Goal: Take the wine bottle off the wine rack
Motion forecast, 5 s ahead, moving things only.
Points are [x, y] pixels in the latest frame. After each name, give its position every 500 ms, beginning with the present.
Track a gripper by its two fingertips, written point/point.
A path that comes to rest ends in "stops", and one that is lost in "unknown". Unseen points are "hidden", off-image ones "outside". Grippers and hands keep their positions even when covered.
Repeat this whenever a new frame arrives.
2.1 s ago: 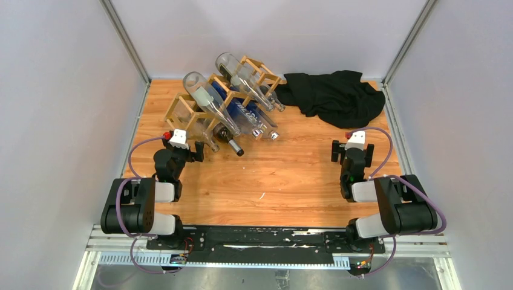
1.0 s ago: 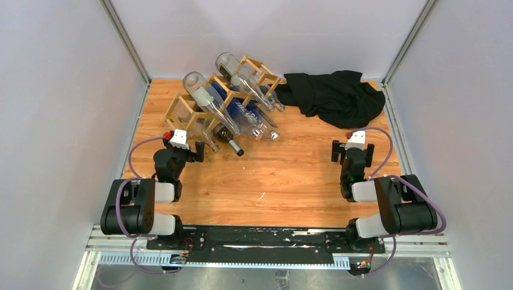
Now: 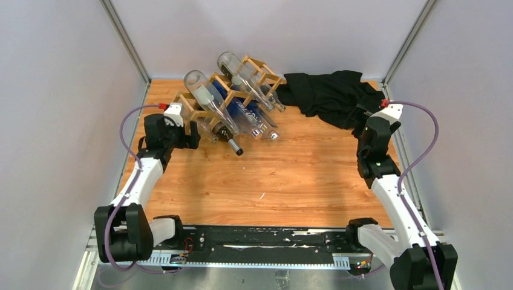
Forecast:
clear wine bottle with black label: [244, 80] [244, 80] [244, 80] [244, 80] [244, 80] [244, 80] [244, 81] [249, 83] [252, 82] [250, 94] [246, 110]
robot's left gripper: [179, 133]/[200, 136] [168, 108]/[192, 114] [170, 107]/[193, 113] [176, 107]/[198, 113] [177, 104]/[199, 110] [181, 106]/[202, 114] [180, 98]/[200, 111] [187, 96]/[205, 112] [194, 92]/[209, 113] [211, 82]/[216, 111] [222, 87]/[221, 114]
robot's right gripper: [353, 114]/[377, 125] [314, 88]/[337, 90] [259, 98]/[278, 90] [249, 101]/[267, 93] [245, 102]/[261, 95] [247, 101]/[256, 97] [248, 101]/[256, 98] [250, 103]/[257, 104] [253, 100]/[260, 101] [257, 115]/[265, 114] [252, 137]/[260, 133]

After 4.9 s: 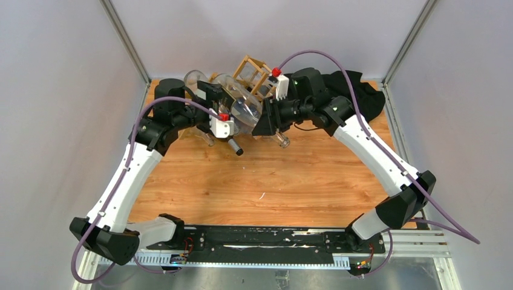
clear wine bottle with black label: [246, 107] [244, 126] [244, 134] [244, 134] [244, 125] [242, 128] [235, 117] [228, 99] [232, 99] [233, 100] [236, 103]
robot's left gripper: [222, 86]/[222, 114] [225, 98]/[219, 121] [222, 98]/[216, 121] [220, 100]/[219, 121] [215, 90]/[219, 109] [211, 96]/[216, 113] [199, 92]/[210, 110] [190, 87]/[208, 105] [205, 108]/[222, 128] [212, 119]/[228, 138] [214, 121]/[229, 141]
robot's right gripper: [252, 133]/[260, 129] [249, 149]/[257, 142] [251, 158]/[257, 149] [252, 159]/[259, 148] [248, 154]/[259, 135] [260, 132]/[274, 107] [278, 120]/[298, 94] [277, 118]/[297, 94] [246, 112]/[263, 90] [234, 98]/[247, 82] [229, 87]/[234, 82]

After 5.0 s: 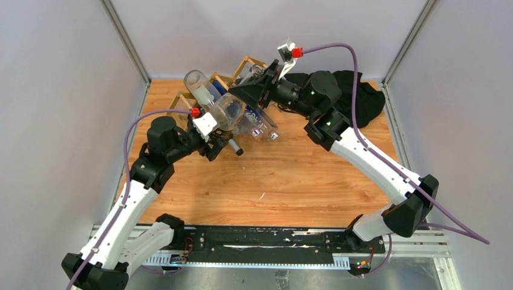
clear wine bottle with black label: [234, 103] [261, 106] [287, 108] [306, 108] [312, 108] [309, 106] [308, 104] [318, 102] stops
robot's left gripper: [213, 121]/[229, 141] [213, 109]/[230, 131] [206, 103]/[223, 123] [195, 105]/[214, 120] [190, 100]/[211, 112] [190, 99]/[211, 112] [191, 98]/[211, 112] [191, 98]/[211, 112] [190, 99]/[210, 113] [189, 99]/[210, 113] [180, 101]/[201, 113]
robot's right gripper: [229, 87]/[234, 82] [250, 79]/[255, 76] [292, 75]/[298, 73] [305, 81]/[314, 78] [309, 85]/[319, 83] [308, 85]/[316, 84] [308, 82]/[316, 81] [317, 79]/[326, 78] [314, 72]/[336, 74] [319, 57]/[344, 58] [250, 93]/[271, 87]

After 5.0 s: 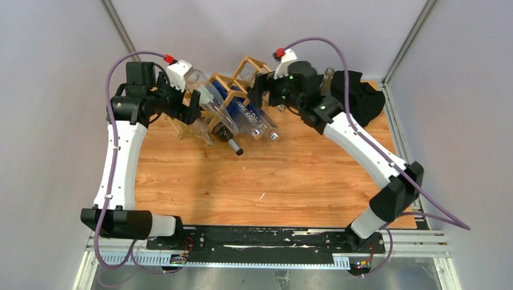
clear wine bottle with pale and black labels: [210, 101] [210, 101] [210, 101] [210, 101] [211, 100] [212, 100] [216, 100] [220, 101] [225, 100] [233, 107] [238, 123]
robot's left gripper: [180, 101]/[201, 113] [181, 104]/[202, 116] [181, 105]/[201, 117] [180, 104]/[201, 117] [180, 104]/[201, 117] [179, 104]/[200, 118] [178, 104]/[199, 118] [178, 103]/[198, 119] [181, 100]/[199, 119] [191, 97]/[200, 125] [216, 108]/[215, 136]
robot's right gripper: [249, 95]/[270, 88] [225, 117]/[245, 110] [217, 121]/[234, 115] [212, 120]/[227, 116] [215, 118]/[226, 115] [216, 118]/[224, 116] [217, 116]/[225, 115] [222, 118]/[229, 118] [228, 115]/[234, 117] [240, 124]/[245, 125] [248, 140]/[254, 139]

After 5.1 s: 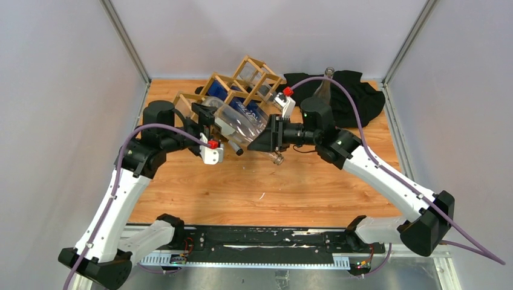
clear wine bottle with pale and black labels: [239, 128] [243, 142] [246, 146] [245, 143] [242, 133] [238, 120] [236, 115] [240, 117] [260, 132] [286, 142] [304, 135]
robot's left gripper: [217, 109]/[215, 136] [221, 116]/[219, 142] [225, 120]/[221, 143] [223, 119]/[224, 142] [215, 113]/[225, 136] [215, 112]/[229, 136] [217, 117]/[231, 140] [217, 112]/[232, 138] [216, 116]/[229, 142] [204, 111]/[220, 132] [200, 113]/[215, 130]
robot's right gripper: [248, 147]/[254, 146] [252, 159]/[259, 156] [252, 165]/[259, 161] [252, 163]/[264, 151] [262, 138]/[278, 119] [255, 118]/[271, 99] [237, 103]/[244, 95] [238, 101]/[245, 94] [259, 111]/[267, 105] [277, 118]/[286, 113] [298, 113]/[309, 109]

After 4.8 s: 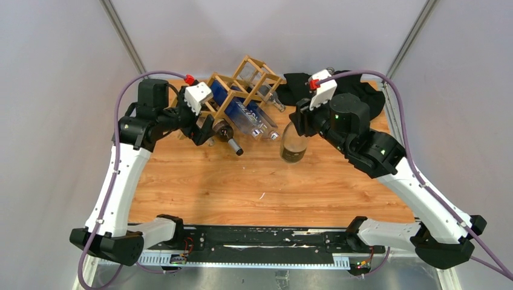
clear wine bottle with pale and black labels: [296, 136] [319, 134] [328, 131] [336, 124] [338, 117] [339, 111] stops
robot's left gripper: [201, 113]/[216, 131] [199, 113]/[213, 128] [198, 114]/[213, 132] [197, 113]/[213, 132] [196, 113]/[212, 131] [195, 112]/[211, 131] [194, 112]/[211, 131] [184, 105]/[202, 121] [173, 104]/[193, 118] stops
robot's right gripper: [291, 113]/[302, 109] [319, 111]/[329, 109] [331, 105]/[341, 105] [341, 101]/[351, 102] [345, 95]/[354, 96] [345, 87]/[354, 89] [343, 75]/[366, 81] [326, 65]/[351, 71] [242, 112]/[264, 107] [208, 134]/[227, 127] [198, 139]/[214, 135]

